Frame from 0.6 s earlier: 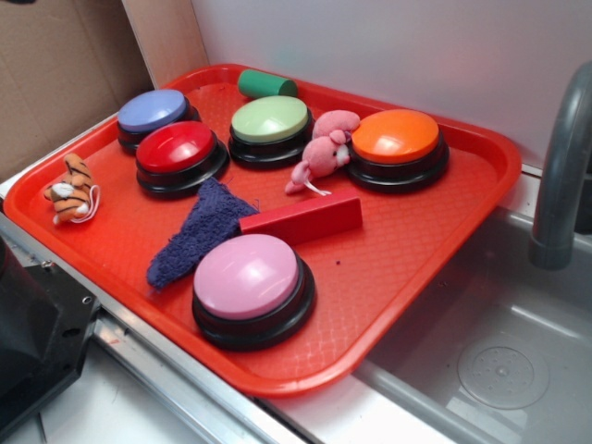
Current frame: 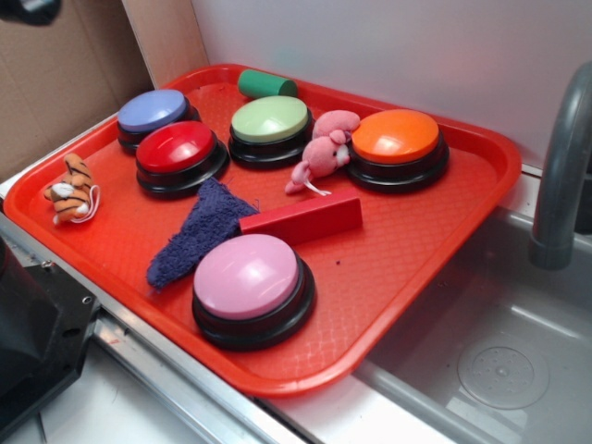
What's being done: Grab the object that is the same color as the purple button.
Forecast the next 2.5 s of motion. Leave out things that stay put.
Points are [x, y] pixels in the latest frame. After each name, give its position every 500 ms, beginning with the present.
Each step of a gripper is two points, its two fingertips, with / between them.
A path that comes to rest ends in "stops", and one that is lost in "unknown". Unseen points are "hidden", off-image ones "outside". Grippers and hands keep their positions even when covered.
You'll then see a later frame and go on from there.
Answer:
robot's right gripper: [3, 14]/[56, 22] [100, 115]/[177, 103] [161, 179]/[236, 160] [188, 220]/[260, 200] [203, 224]/[270, 203] [218, 217]/[263, 203]

